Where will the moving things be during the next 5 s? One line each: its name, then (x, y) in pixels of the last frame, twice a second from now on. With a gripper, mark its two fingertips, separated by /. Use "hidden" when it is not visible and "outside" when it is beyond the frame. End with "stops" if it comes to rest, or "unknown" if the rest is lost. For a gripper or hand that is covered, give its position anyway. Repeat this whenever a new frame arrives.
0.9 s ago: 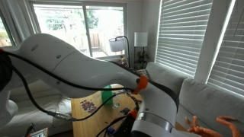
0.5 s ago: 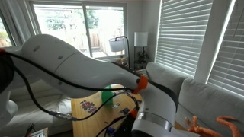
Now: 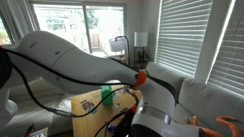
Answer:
small shiny blue object: (112, 129) (121, 124) (125, 125) (130, 127) (139, 129) (146, 132) (152, 134) hidden hidden hidden hidden
gripper: (115, 135)/(119, 130) (124, 129)/(128, 124) (133, 134)/(137, 128) (136, 135)/(139, 129) (140, 133)/(142, 127) (143, 134)/(145, 127) outside/(152, 131) outside/(157, 135) (148, 135)/(151, 131) (145, 135)/(148, 130) outside/(143, 135)

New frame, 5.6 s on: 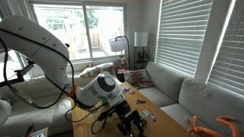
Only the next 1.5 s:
gripper: outside/(142, 132) (131, 135)/(140, 122) (130, 132)/(137, 117) (125, 135)/(131, 119)

